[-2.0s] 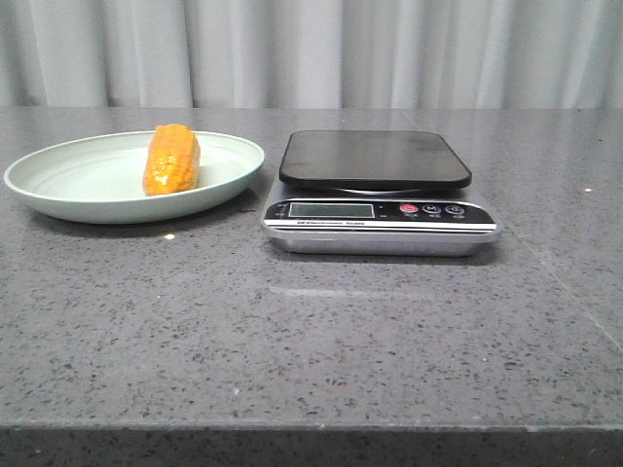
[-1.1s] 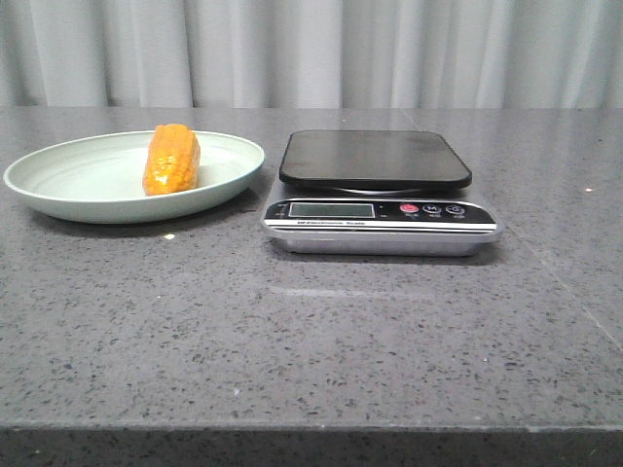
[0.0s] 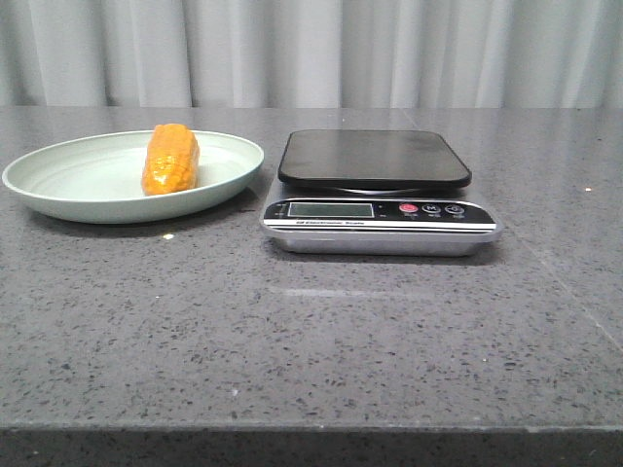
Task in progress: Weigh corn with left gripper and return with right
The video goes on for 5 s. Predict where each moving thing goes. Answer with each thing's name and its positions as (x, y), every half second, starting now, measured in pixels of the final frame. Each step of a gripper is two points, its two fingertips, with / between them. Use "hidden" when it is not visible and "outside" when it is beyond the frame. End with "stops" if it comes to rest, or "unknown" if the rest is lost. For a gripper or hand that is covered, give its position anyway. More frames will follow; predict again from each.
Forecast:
yellow-orange corn cob: (172, 161) (172, 161) (172, 161) (172, 161) (181, 148) (204, 114) (232, 82) (343, 91) (364, 130) stops
left gripper: outside outside outside outside (121, 127)/(224, 135) (161, 116)/(245, 118) (206, 105)/(271, 101) (311, 113)/(385, 108) (313, 116)/(403, 112) (309, 39)/(365, 38) outside

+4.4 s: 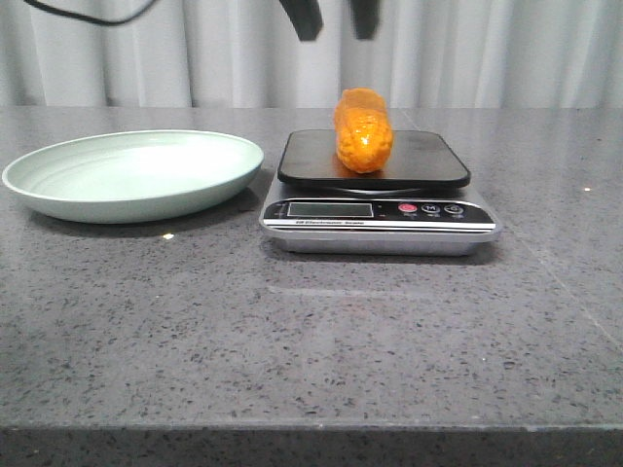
yellow-orange corn cob: (364, 130) (364, 130) (364, 130) (364, 130) (364, 130) (364, 130) (364, 130) (364, 130) (364, 130) (362, 130) (265, 122)
right gripper: outside outside outside outside outside outside outside outside (308, 10)/(410, 30) (313, 97)/(409, 104) (218, 108)/(304, 115)

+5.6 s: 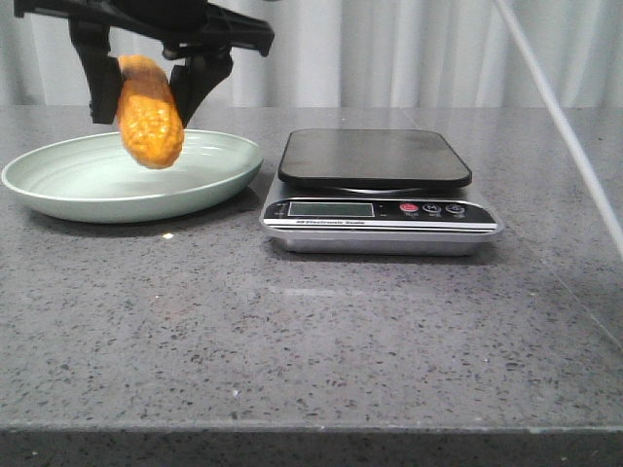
yellow-orange corn cob: (149, 112) (131, 156) stops
right gripper: (103, 123)/(178, 127) (85, 105)/(183, 114) outside outside outside outside outside outside outside outside outside

